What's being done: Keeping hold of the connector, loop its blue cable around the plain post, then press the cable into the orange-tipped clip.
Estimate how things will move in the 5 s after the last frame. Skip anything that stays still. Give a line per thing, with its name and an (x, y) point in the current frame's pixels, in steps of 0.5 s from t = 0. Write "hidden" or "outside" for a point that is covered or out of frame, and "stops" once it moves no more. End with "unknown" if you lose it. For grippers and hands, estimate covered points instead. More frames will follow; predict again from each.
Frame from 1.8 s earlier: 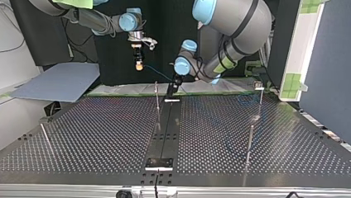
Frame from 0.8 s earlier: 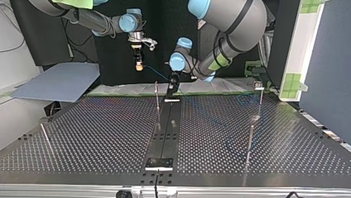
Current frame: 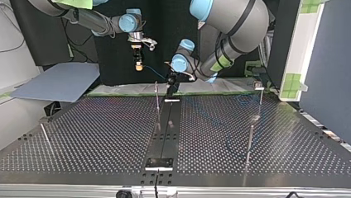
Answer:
robot's left gripper: (168, 87) (170, 86) (168, 84) (169, 87) (167, 89) (167, 90) (167, 92) (169, 92) (170, 93) (171, 95) (172, 98)
robot's right gripper: (140, 67) (140, 67) (138, 70) (136, 73) (134, 75) (133, 76) (132, 77) (132, 78) (132, 78) (133, 78) (131, 84)

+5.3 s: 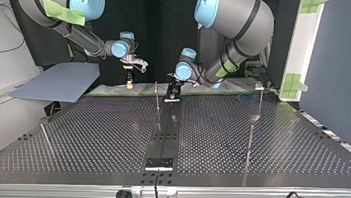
blue cable with connector: (218, 120) (218, 120) (218, 120) (220, 117) (223, 114) stops
robot's left gripper: (172, 98) (172, 98) (173, 97) (178, 93) (184, 85) stops
robot's right gripper: (130, 85) (131, 84) (132, 84) (134, 83) (137, 81) (143, 81) (145, 77) (141, 73) (139, 63) (145, 57) (142, 59)

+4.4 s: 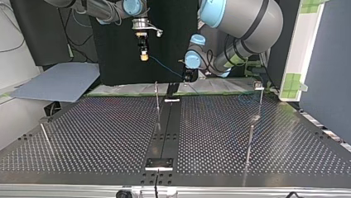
blue cable with connector: (222, 113) (222, 114) (222, 114) (219, 116) (217, 117) stops
robot's left gripper: (185, 84) (186, 84) (189, 82) (183, 68) (174, 67) (169, 79) (172, 80) (173, 80) (172, 79) (174, 81) (176, 78)
robot's right gripper: (145, 58) (143, 58) (139, 61) (135, 64) stops

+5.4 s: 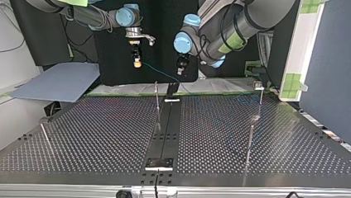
robot's left gripper: (181, 71) (174, 70) (171, 72) (174, 78) (174, 80) (177, 87) (186, 90) (189, 88) (186, 80) (180, 77) (181, 75)
robot's right gripper: (138, 64) (143, 66) (143, 67) (142, 68) (142, 69) (145, 70) (147, 69) (144, 69) (146, 70) (148, 68) (148, 68)

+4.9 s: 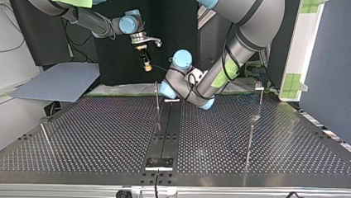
robot's left gripper: (180, 76) (178, 78) (180, 74) (179, 74) (180, 75) (181, 75) (184, 70) (185, 69) (186, 70) (187, 72) (184, 77)

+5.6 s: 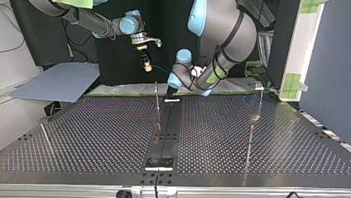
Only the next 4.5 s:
robot's left gripper: (184, 82) (186, 76) (185, 79) (184, 77) (186, 73) (181, 73) (176, 75) (169, 84) stops
robot's right gripper: (148, 68) (147, 68) (144, 69) (142, 70) (140, 74) (136, 76) (132, 80) (128, 83) (126, 84) (123, 84)

